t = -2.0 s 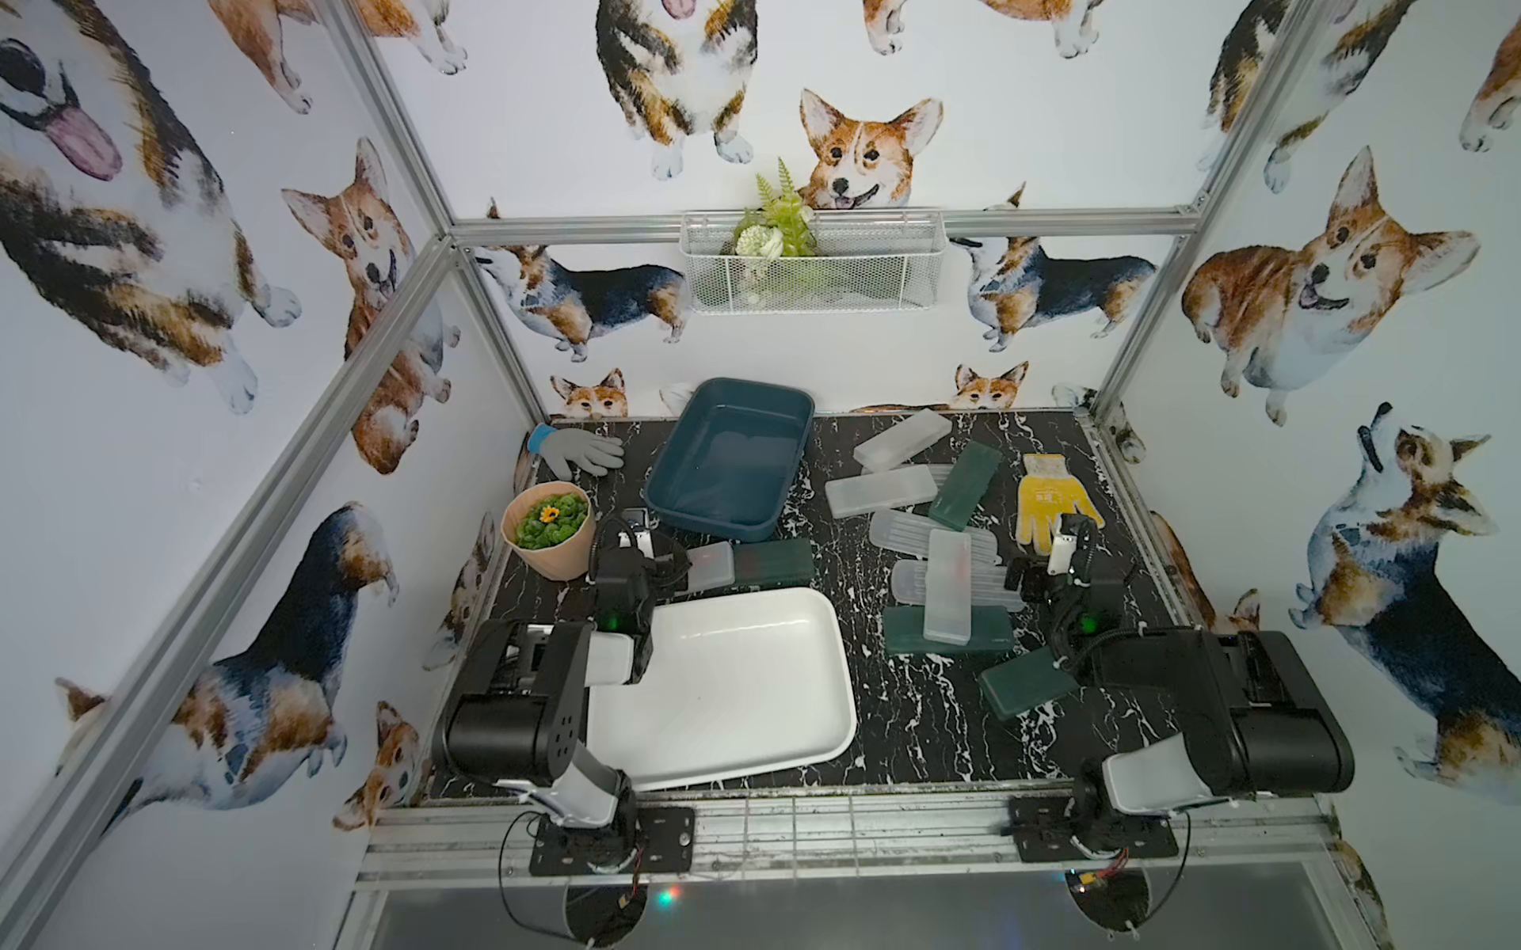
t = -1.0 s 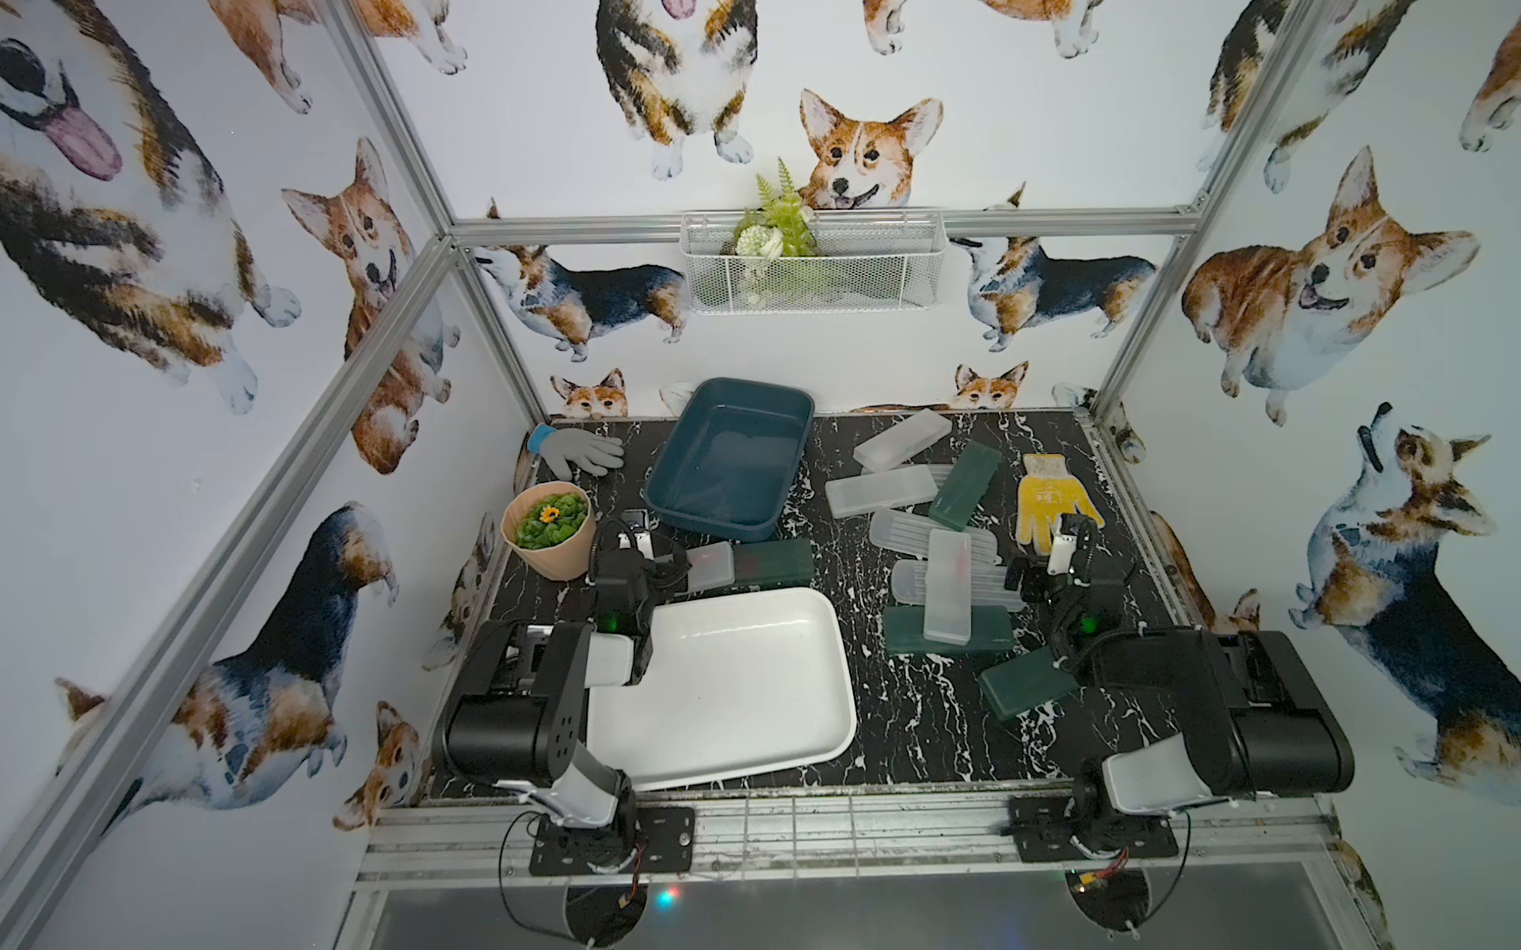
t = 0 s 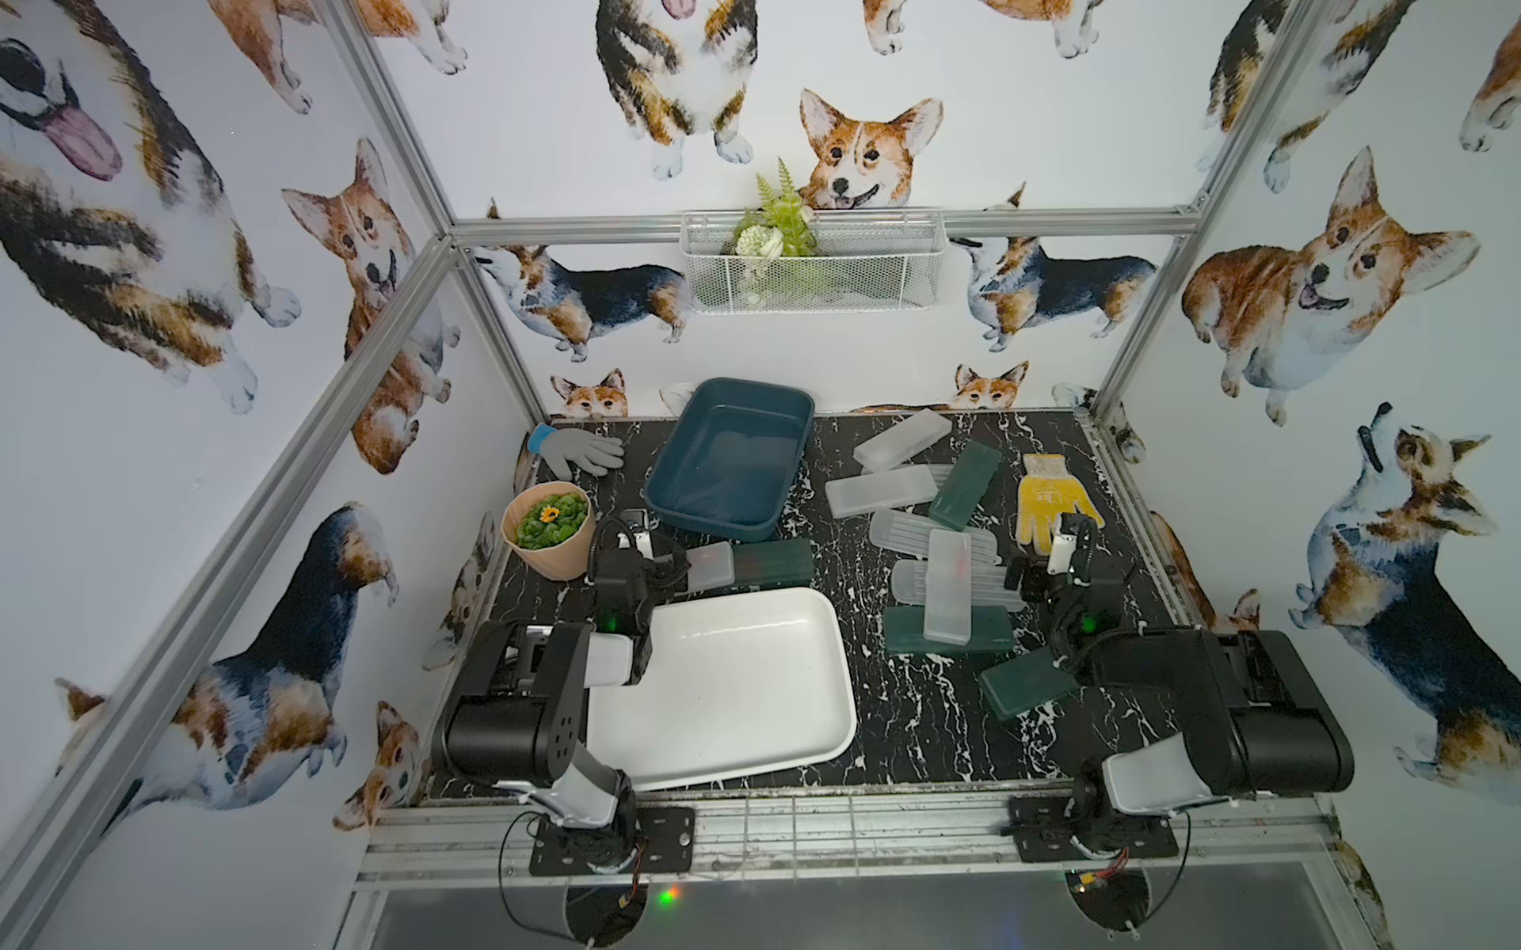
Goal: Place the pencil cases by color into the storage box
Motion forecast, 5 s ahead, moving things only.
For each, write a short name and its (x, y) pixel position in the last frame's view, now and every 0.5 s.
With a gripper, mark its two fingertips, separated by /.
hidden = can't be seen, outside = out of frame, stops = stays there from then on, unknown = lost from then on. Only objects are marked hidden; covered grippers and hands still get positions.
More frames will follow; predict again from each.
robot's left gripper: (618, 548)/(674, 546) (613, 531)/(671, 529) (599, 503)/(660, 498) (659, 461)/(716, 466) (712, 465)/(761, 475) (735, 493)/(781, 503) (769, 501)/(813, 512) (797, 504)/(841, 517) (758, 453)/(807, 460) (701, 463)/(749, 450) (704, 485)/(752, 474)
robot's right gripper: (1014, 548)/(1071, 552) (1028, 515)/(1087, 523) (1045, 474)/(1106, 490) (1011, 475)/(1071, 491) (1002, 489)/(1060, 508) (982, 503)/(1041, 518) (974, 508)/(1031, 524) (964, 517)/(1020, 532) (955, 527)/(1011, 539) (944, 546)/(1000, 555) (937, 567)/(992, 575)

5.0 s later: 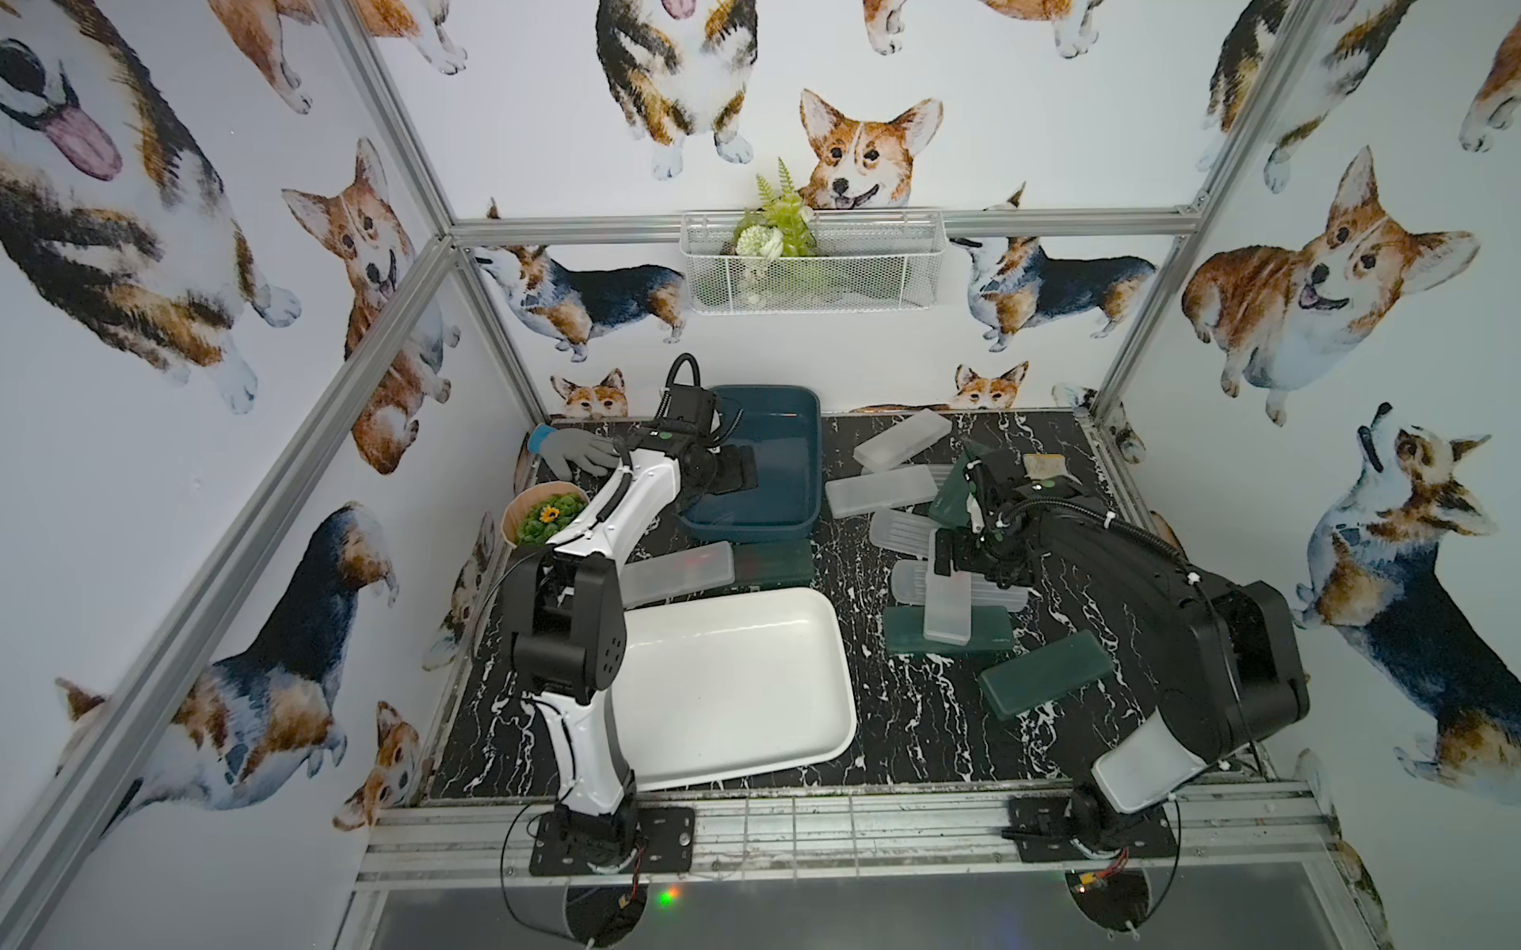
clear pencil case with red pen: (948, 587) (948, 587) (948, 587) (948, 587) (951, 577) (906, 589) (861, 601) (819, 618) (810, 642) (800, 658) (806, 663)
robot's left gripper: (704, 485)/(752, 474) (721, 490)/(768, 484) (753, 501)/(798, 503) (733, 468)/(781, 468) (674, 481)/(726, 470) (651, 512)/(701, 492) (641, 551)/(692, 530) (634, 584)/(687, 566) (642, 606)/(696, 590) (642, 615)/(696, 598) (642, 623)/(697, 606)
robot's right gripper: (937, 567)/(992, 575) (928, 578)/(983, 584) (927, 581)/(981, 588) (925, 588)/(978, 594) (928, 583)/(965, 586) (911, 548)/(950, 547) (841, 573)/(879, 565) (798, 631)/(833, 617) (777, 673)/(816, 657) stops

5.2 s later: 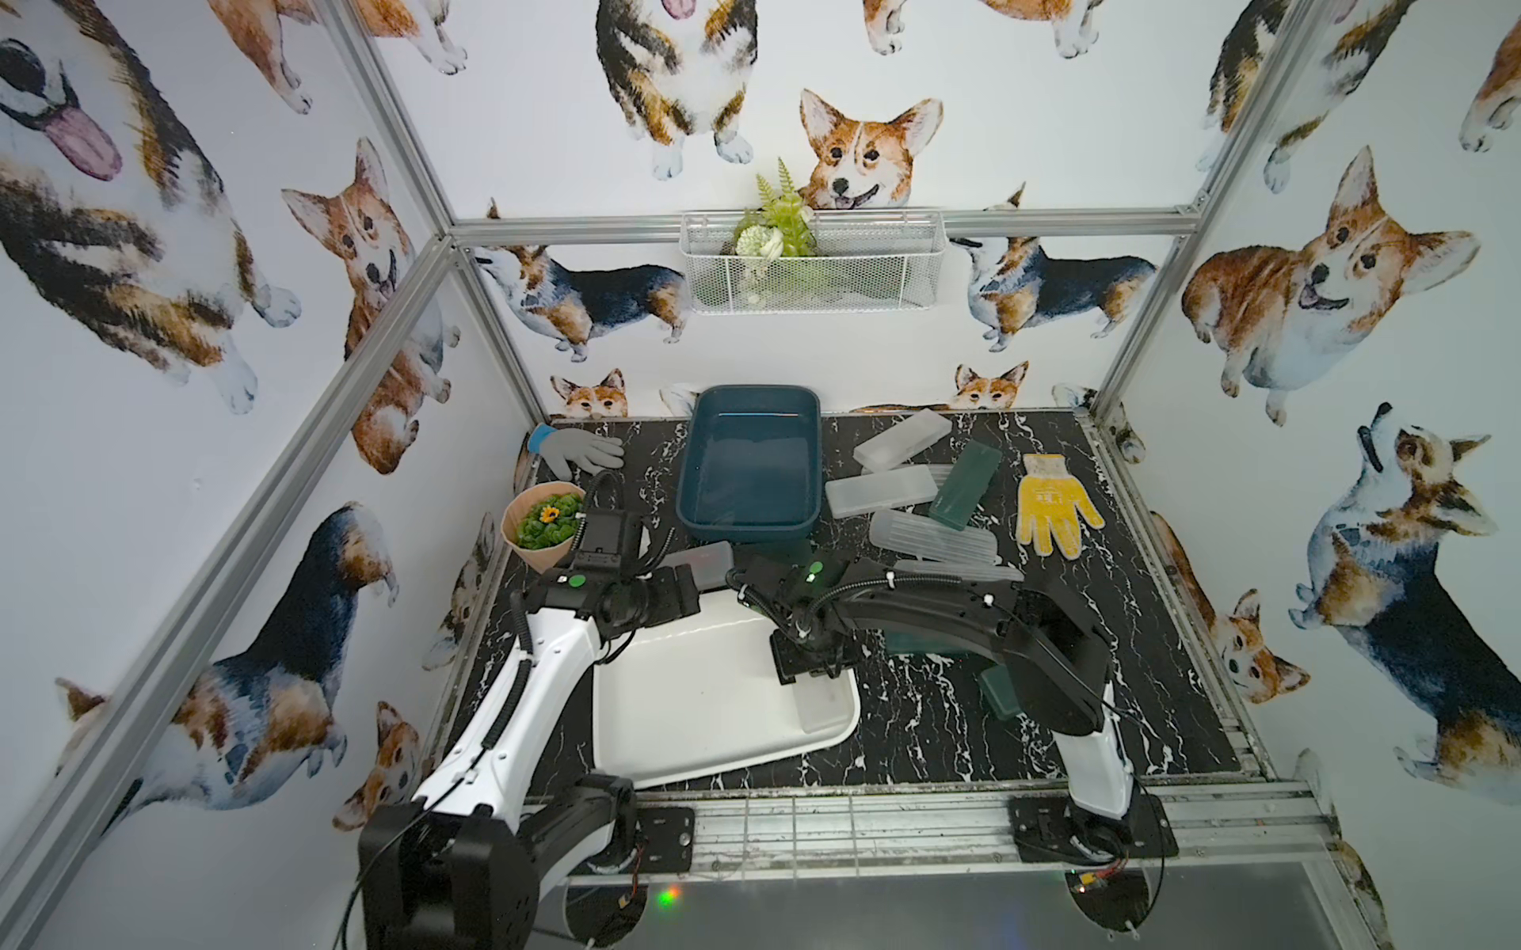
white storage box: (725, 684) (749, 667) (756, 665) (756, 665) (756, 665) (757, 666) (758, 667) stops
clear pencil case with red pen: (810, 665) (829, 653) stops
robot's left gripper: (642, 613)/(696, 596) (648, 588)/(703, 573) (646, 584)/(702, 570) (644, 580)/(696, 552) (637, 569)/(667, 515) (648, 592)/(665, 535) (658, 591)/(672, 536) (664, 602)/(676, 547) stops
robot's right gripper: (790, 674)/(830, 664) (808, 668)/(849, 661) (790, 633)/(850, 621) (834, 501)/(894, 501) (876, 535)/(929, 515) (881, 560)/(927, 529) (868, 574)/(908, 537) stops

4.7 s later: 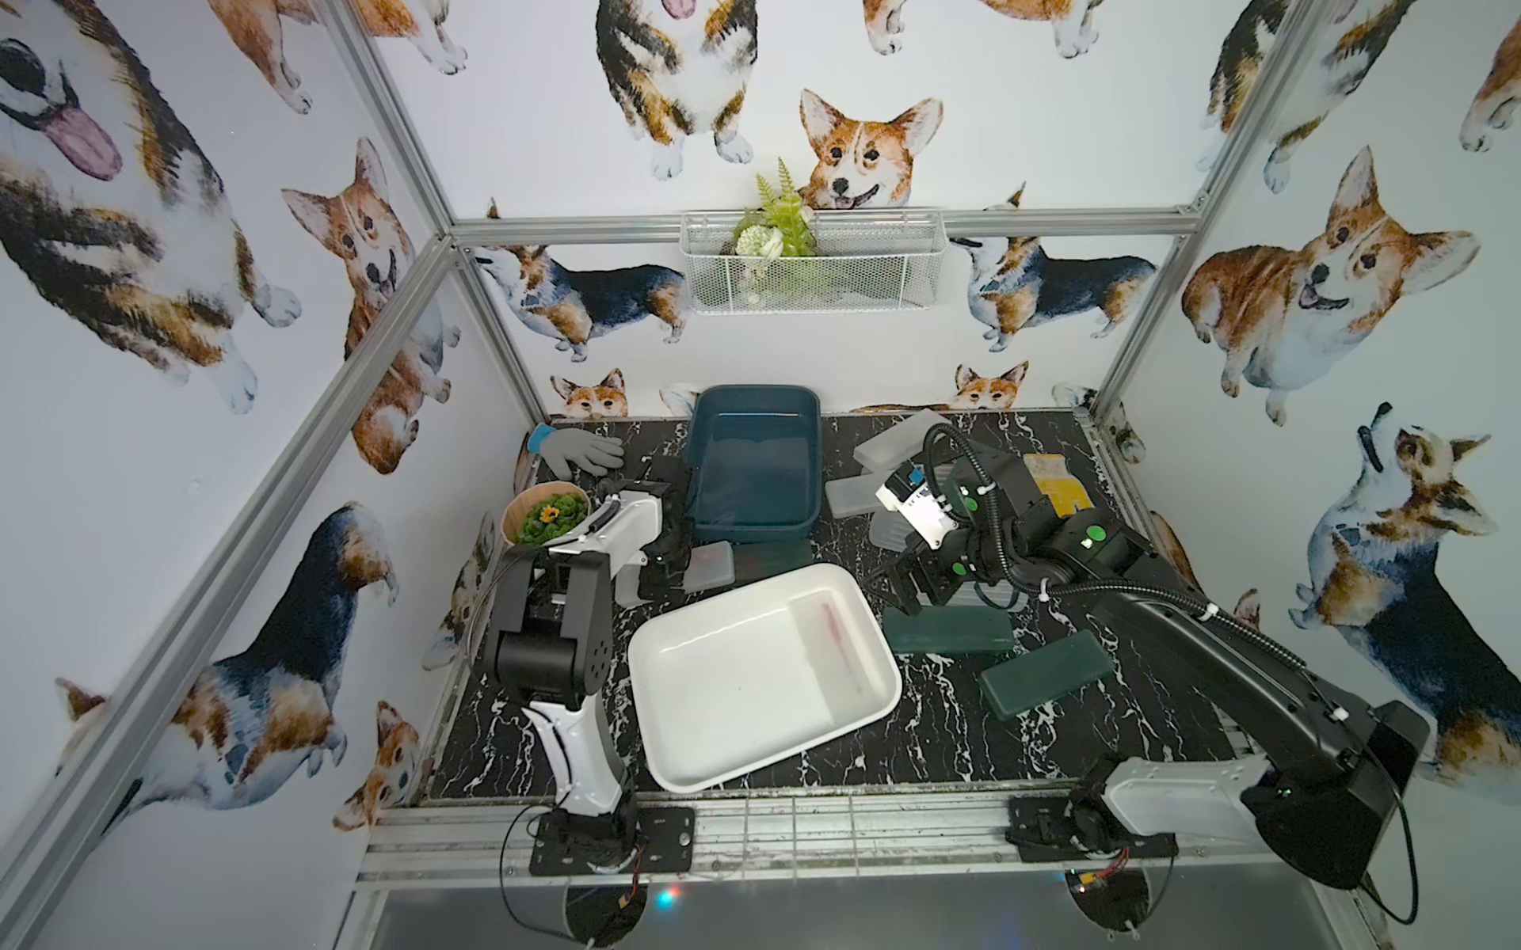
clear pencil case with red pen: (675, 572) (670, 562) (662, 555) (669, 550) (698, 543) (729, 560) (756, 620) (771, 648) (780, 667) (789, 667) (792, 669)
robot's left gripper: (670, 599)/(679, 550) (670, 594)/(677, 555) (660, 577)/(668, 540) (648, 572)/(660, 534) (660, 534)/(693, 502) (701, 546)/(746, 531) (725, 607)/(772, 595) (744, 647)/(788, 632) (754, 666)/(797, 652) stops
robot's right gripper: (865, 582)/(903, 543) (865, 585)/(903, 546) (866, 587)/(905, 549) (867, 587)/(906, 549) (858, 579)/(896, 546) (866, 549)/(907, 530) stops

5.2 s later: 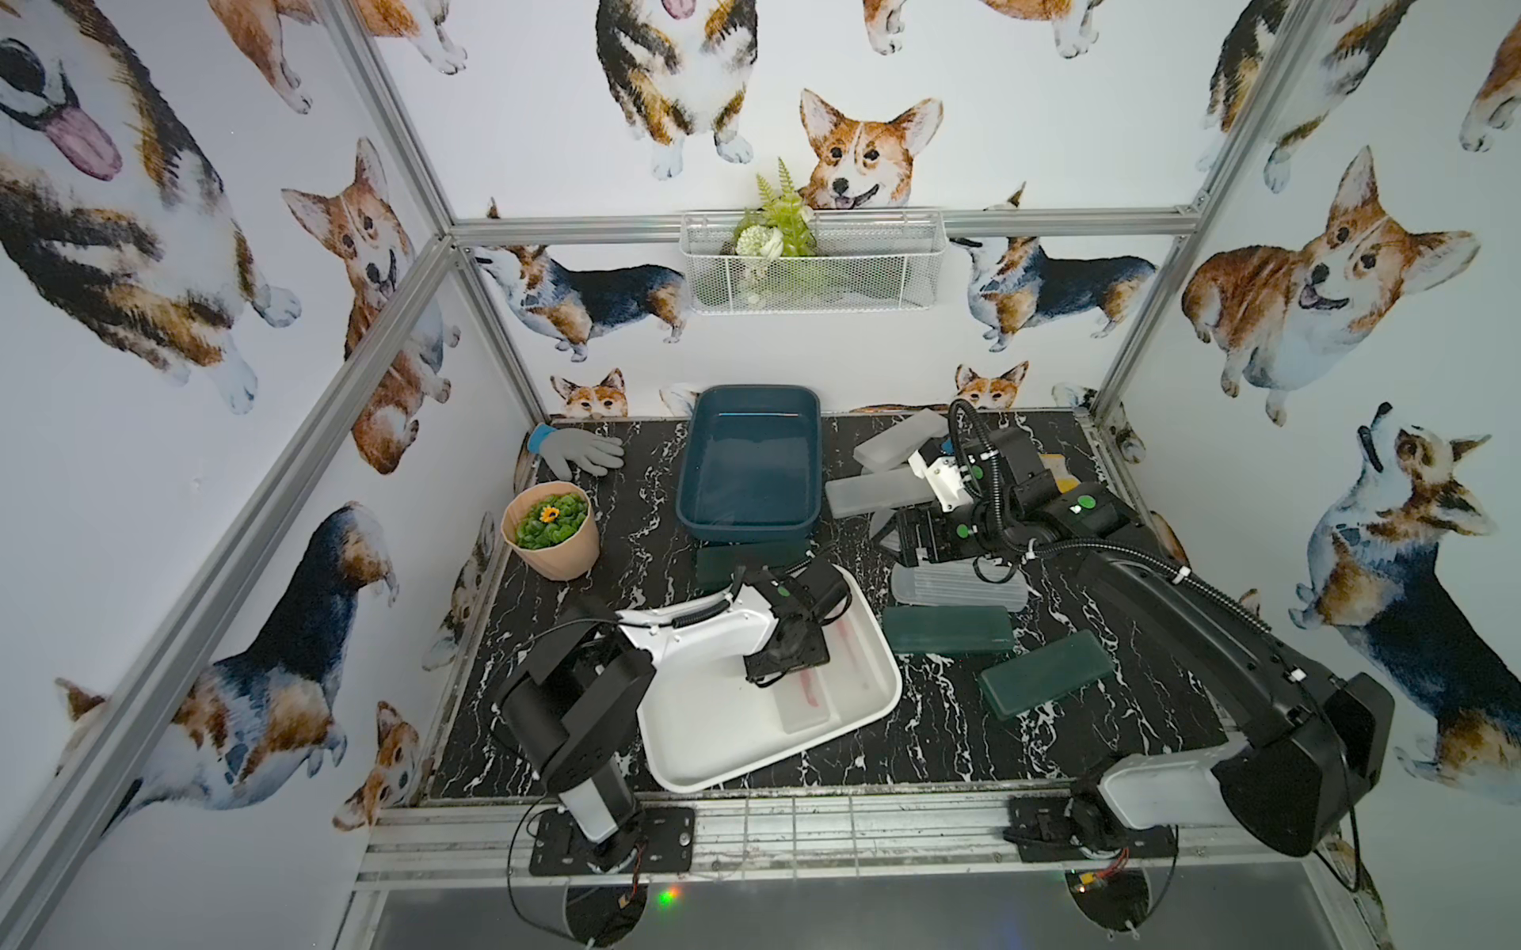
clear pencil case with dark pen: (882, 492) (882, 492) (882, 492) (882, 492) (882, 492) (882, 492) (882, 492) (882, 492) (882, 492) (885, 480) (894, 451)
robot's left gripper: (768, 665)/(810, 654) (765, 648)/(823, 634) (748, 572)/(810, 564) (711, 538)/(779, 552) (716, 532)/(780, 561) (759, 528)/(811, 566) (780, 524)/(825, 563) (787, 520)/(832, 557) (789, 522)/(834, 556) (775, 517)/(825, 549) (739, 527)/(796, 545)
robot's right gripper: (874, 541)/(920, 535) (873, 531)/(919, 525) (902, 493)/(950, 503) (903, 460)/(951, 488) (887, 431)/(925, 469) (886, 450)/(918, 488) (891, 458)/(921, 496) (889, 464)/(916, 501) (890, 471)/(916, 506) (894, 459)/(915, 487) (904, 414)/(928, 442)

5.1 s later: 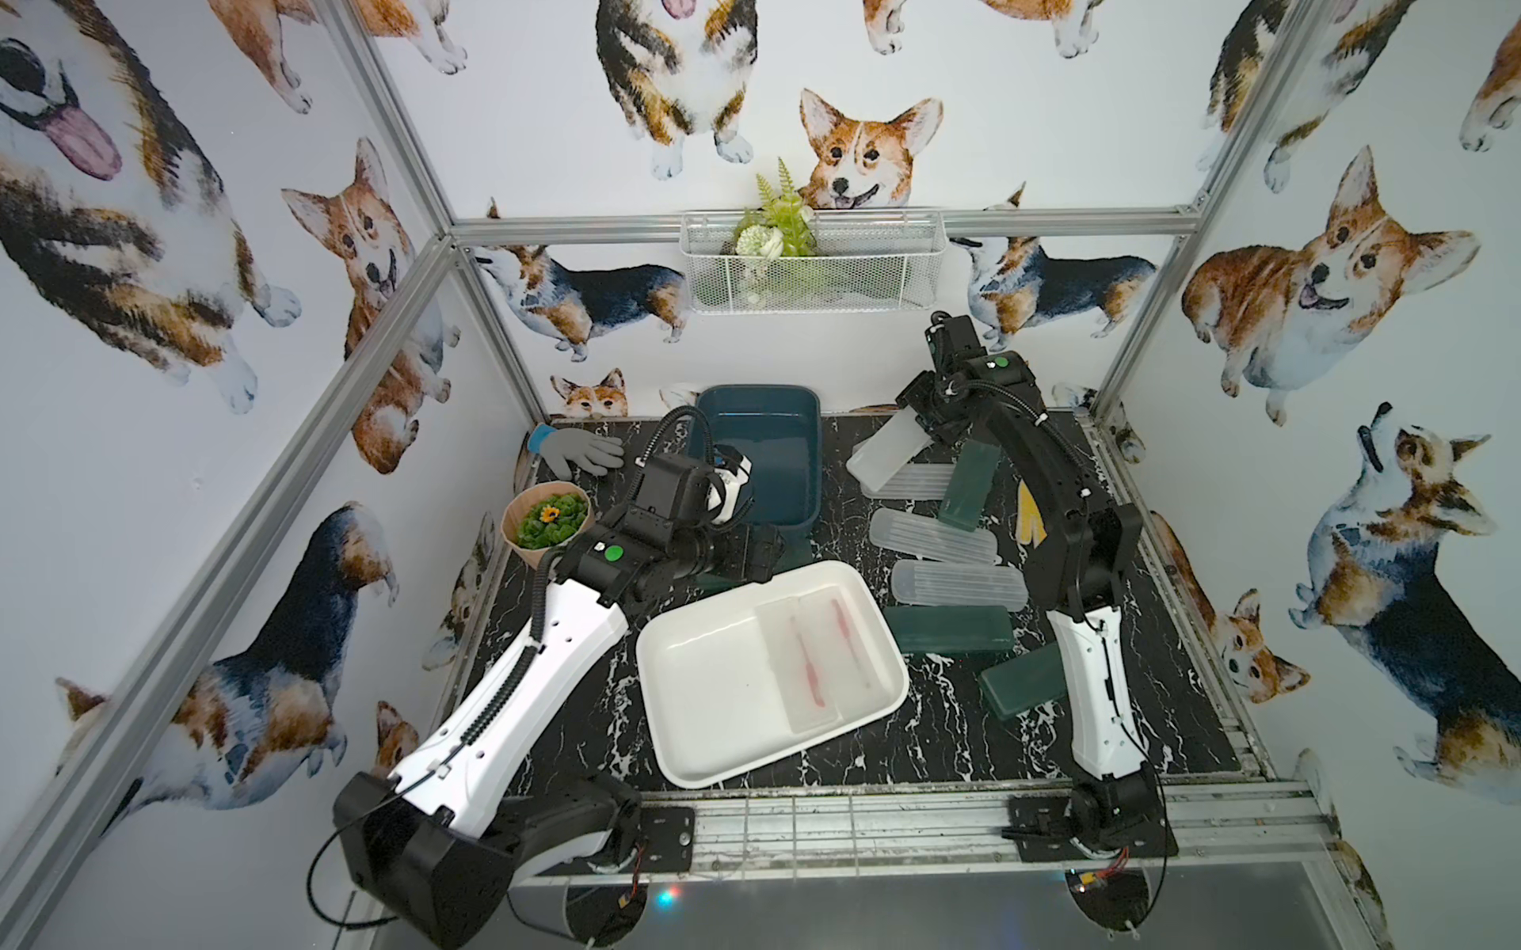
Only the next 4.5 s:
clear pencil case with dark pen: (896, 444) (815, 496) (772, 641) (760, 663) (758, 682) (760, 684) (755, 684) stops
robot's left gripper: (729, 531)/(787, 545) (672, 580)/(737, 578) (638, 634)/(706, 634) (644, 618)/(711, 620) (637, 618)/(705, 617) (633, 627)/(701, 620) (632, 628)/(700, 618) (629, 621)/(697, 610) (629, 616)/(697, 604) (636, 572)/(705, 561)
robot's right gripper: (902, 407)/(928, 434) (801, 442)/(840, 451) (729, 593)/(771, 580) (719, 623)/(759, 609) (718, 646)/(759, 633) (725, 653)/(765, 642) (721, 657)/(761, 646) (720, 655)/(766, 643) (723, 629)/(772, 620) (810, 527)/(857, 536)

